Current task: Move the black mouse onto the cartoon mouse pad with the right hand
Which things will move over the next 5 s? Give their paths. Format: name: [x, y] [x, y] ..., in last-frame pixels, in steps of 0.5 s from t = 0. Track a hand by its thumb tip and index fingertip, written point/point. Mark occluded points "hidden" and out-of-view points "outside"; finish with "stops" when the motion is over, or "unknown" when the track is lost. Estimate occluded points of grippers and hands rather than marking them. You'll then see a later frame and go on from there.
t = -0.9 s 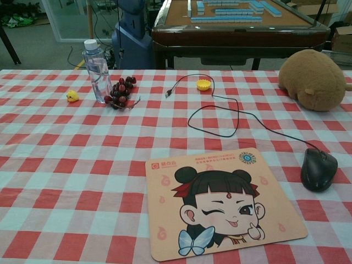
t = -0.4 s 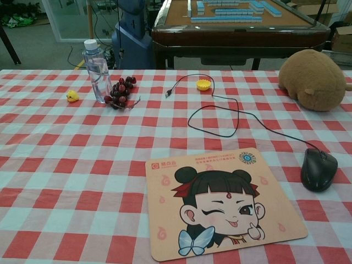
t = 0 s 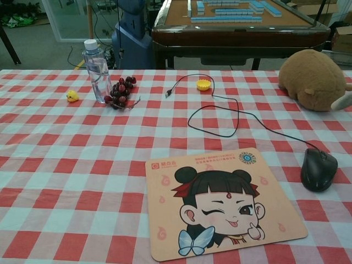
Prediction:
black wired mouse: [319, 170] [319, 170] [319, 170] [319, 170] [323, 172] [317, 161] [288, 142] [252, 148] [243, 167] [235, 181] [228, 193]
right robot hand: [351, 144]/[333, 107] [351, 169]/[306, 131] [351, 179]/[299, 141] [342, 183]/[296, 150] [345, 180]/[305, 158] [333, 172]/[304, 149] [306, 153]/[276, 131] [274, 157]/[240, 139] [266, 172]/[227, 162] [259, 185]/[217, 175] [255, 195]/[211, 184]

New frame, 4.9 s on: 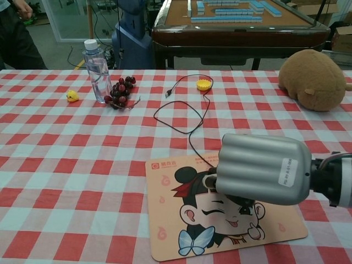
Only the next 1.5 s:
right robot hand: [254, 196]/[212, 187] [260, 189]/[209, 174] [283, 177]/[228, 155] [351, 153]/[313, 122]

